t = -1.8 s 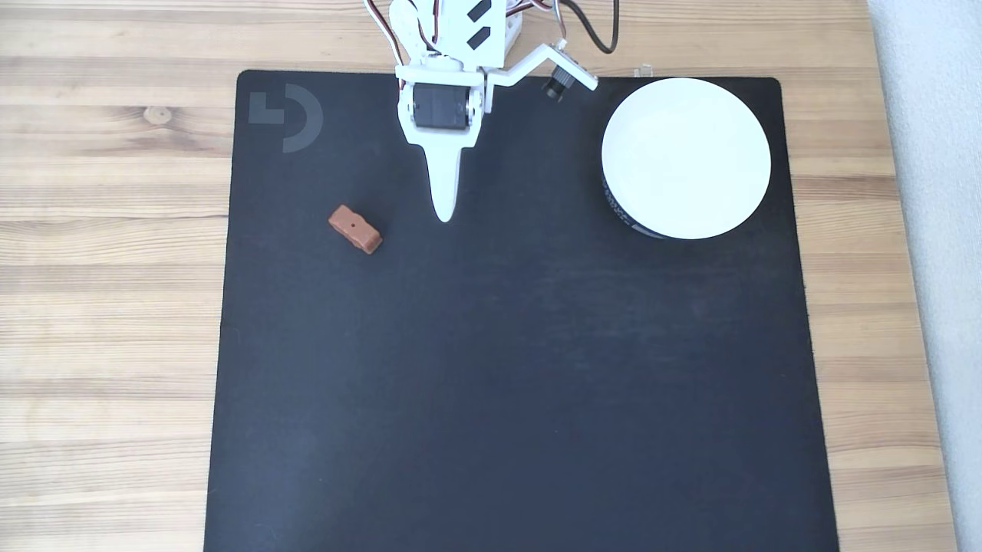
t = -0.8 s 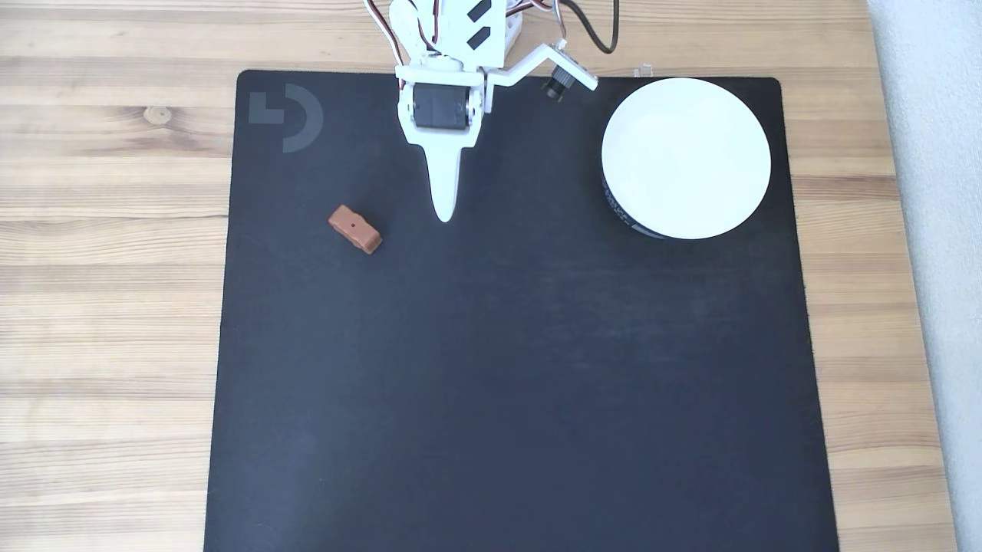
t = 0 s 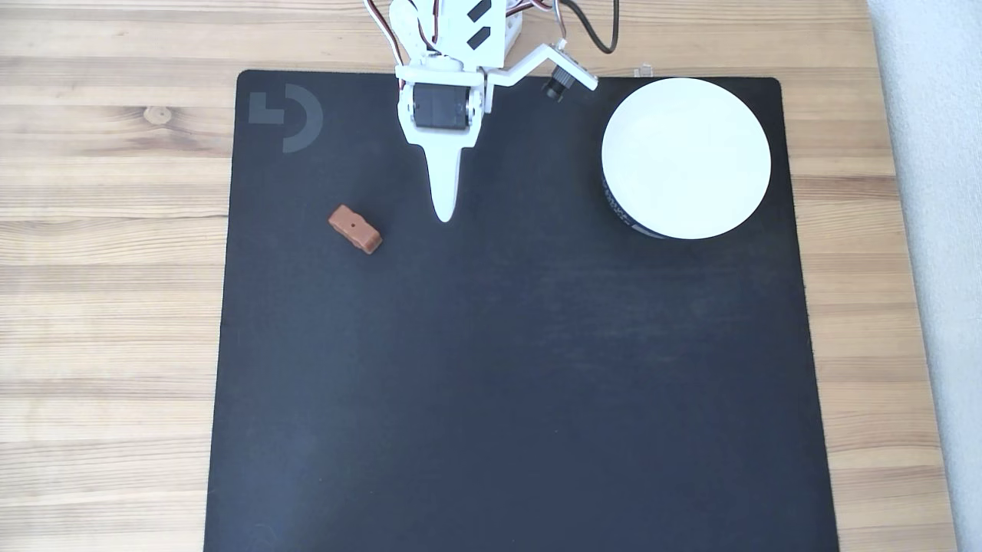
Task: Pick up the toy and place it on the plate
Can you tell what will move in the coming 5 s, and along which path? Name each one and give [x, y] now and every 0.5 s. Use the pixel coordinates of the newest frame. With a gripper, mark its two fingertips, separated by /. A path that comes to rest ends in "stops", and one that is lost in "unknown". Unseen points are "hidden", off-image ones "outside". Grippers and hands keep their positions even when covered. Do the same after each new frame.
gripper: [445, 221]/[444, 221] [445, 221]/[444, 221] [445, 221]/[444, 221] [445, 221]/[444, 221] [445, 221]/[444, 221] [445, 221]/[445, 221] [427, 219]/[427, 219] [377, 209]/[377, 209] [359, 267]/[359, 268] [334, 229]/[334, 229] [341, 218]/[340, 218]

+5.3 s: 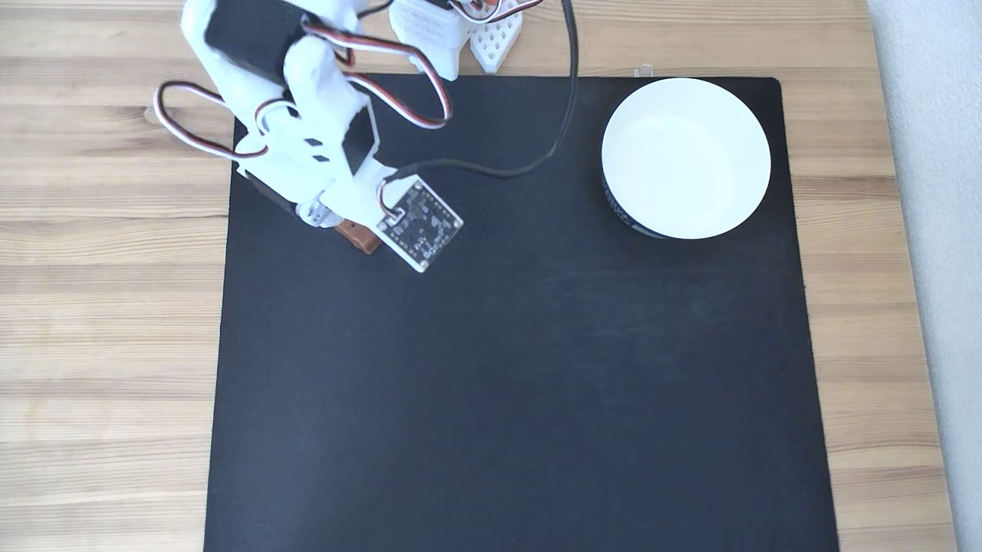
small brown toy block: [354, 228] [354, 228] [354, 228] [354, 228] [354, 228] [354, 228] [354, 228] hidden hidden hidden [452, 276]
gripper: [345, 217]/[345, 218] [348, 215]/[332, 228] [353, 207]/[311, 241] [362, 210]/[327, 249] [359, 197]/[323, 234] [360, 198]/[324, 235] [369, 203]/[337, 239] [374, 211]/[344, 246] [369, 217]/[346, 244] [369, 221]/[365, 226] [458, 312]/[452, 318]

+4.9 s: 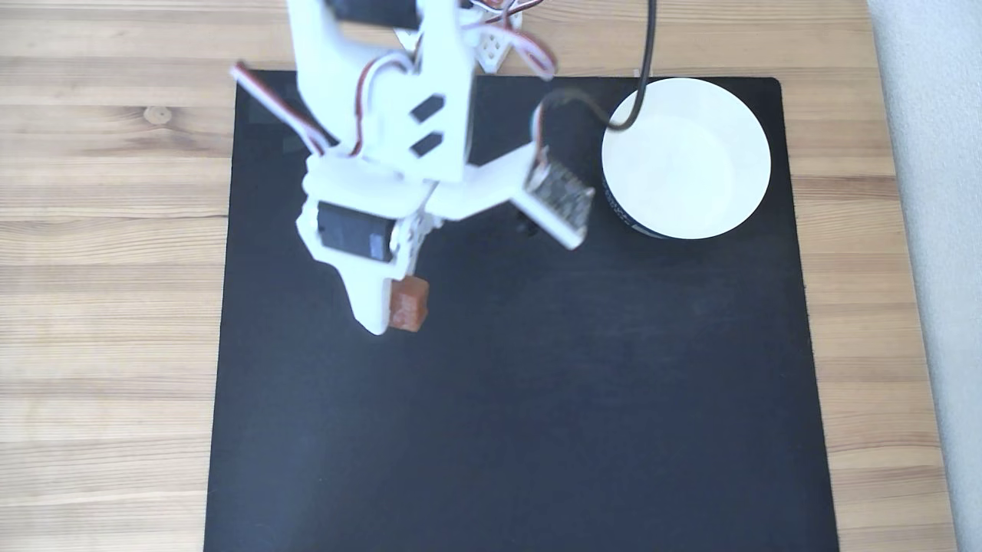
small brown toy block: [396, 302] [678, 173] [683, 143] [680, 124] [670, 182] [667, 206] stops
gripper: [400, 315]/[395, 321] [697, 199]/[693, 203] [697, 158]/[696, 162] [695, 135]/[695, 140] [680, 144]/[679, 160] [685, 149]/[683, 166] [583, 209]/[583, 209] [433, 238]/[433, 238] [439, 222]/[439, 222] stops

